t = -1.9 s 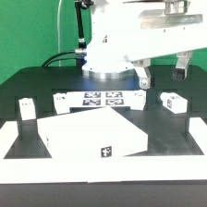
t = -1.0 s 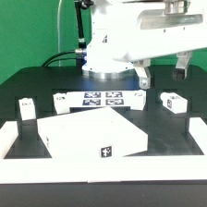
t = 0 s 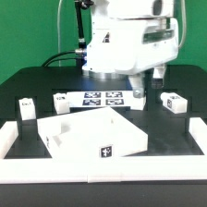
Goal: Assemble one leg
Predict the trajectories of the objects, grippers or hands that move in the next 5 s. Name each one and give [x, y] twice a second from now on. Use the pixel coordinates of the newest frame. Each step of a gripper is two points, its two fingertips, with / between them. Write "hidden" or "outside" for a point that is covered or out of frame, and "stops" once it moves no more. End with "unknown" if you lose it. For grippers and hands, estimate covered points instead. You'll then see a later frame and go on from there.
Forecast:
white square tabletop: [90, 134] [90, 134] [90, 134] [90, 134] [90, 134] [90, 134] [90, 134] [87, 136] [86, 137] [104, 137] [126, 138]
gripper: [141, 97]/[155, 89] [134, 100]/[142, 91] [123, 105]/[123, 95] [109, 107]/[101, 96] [82, 108]/[76, 97] [86, 121]/[79, 108] [86, 129]/[79, 114] [83, 125]/[81, 118] [82, 122]/[81, 121] [89, 122]/[89, 121] [124, 123]/[123, 122]

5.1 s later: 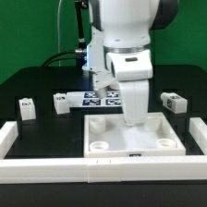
white square tabletop: [131, 138] [153, 140] [157, 140] stops
gripper: [130, 123]/[129, 122] [155, 125]/[154, 124] [155, 129]/[151, 121] [157, 133]/[150, 118] [154, 127]/[148, 114] [151, 106]/[150, 95] [145, 106]/[156, 96] [155, 100]/[179, 94] [169, 98]/[192, 92] [167, 96]/[190, 90] [161, 103]/[184, 98]

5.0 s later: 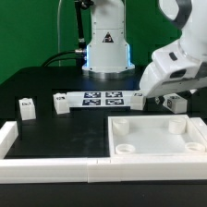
white table leg: [174, 103] [174, 103] [174, 103] [174, 98] [173, 88] [181, 75] [182, 78] [176, 79] [193, 87] [191, 93] [202, 95]
gripper: [161, 103]/[184, 98] [162, 106]/[185, 100] [165, 105]/[182, 101] [168, 104]/[179, 102] [168, 86]/[179, 84] [176, 76]/[187, 74] [174, 76]/[185, 74] [168, 78]/[180, 76] [185, 85]/[198, 83] [186, 90]/[198, 87] [197, 93]/outside

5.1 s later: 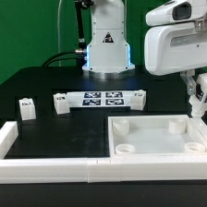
white table leg: [205, 95] [201, 98] [204, 107] [201, 112] [198, 120] [199, 120] [200, 120] [198, 120] [199, 119] [198, 127] [198, 129]
gripper: [198, 94]/outside [190, 94]/[204, 91] [199, 104]/outside [194, 114]/outside [191, 118]/[204, 116] [195, 116]/outside [193, 117]/[205, 115] [192, 115]/[205, 113] [194, 115]/[205, 113] [190, 124]/[203, 122] [192, 125]/[205, 123]

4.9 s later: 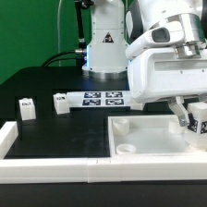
gripper: [192, 125]/[205, 123] [184, 126]/outside [183, 125]/outside [191, 114]/outside [197, 117]/outside [195, 121]/outside [186, 127]/outside [193, 124]/outside [192, 123]/outside [192, 121]/outside [193, 119]/outside

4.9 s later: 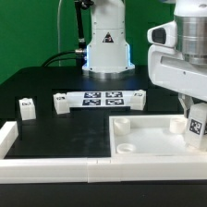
gripper: [195, 120]/outside [187, 118]/outside [183, 128]/outside [186, 132]/outside [193, 129]/[205, 124] [188, 127]/outside [188, 126]/[205, 130] [182, 124]/outside [180, 127]/outside [179, 134]/outside [183, 133]/[205, 125]

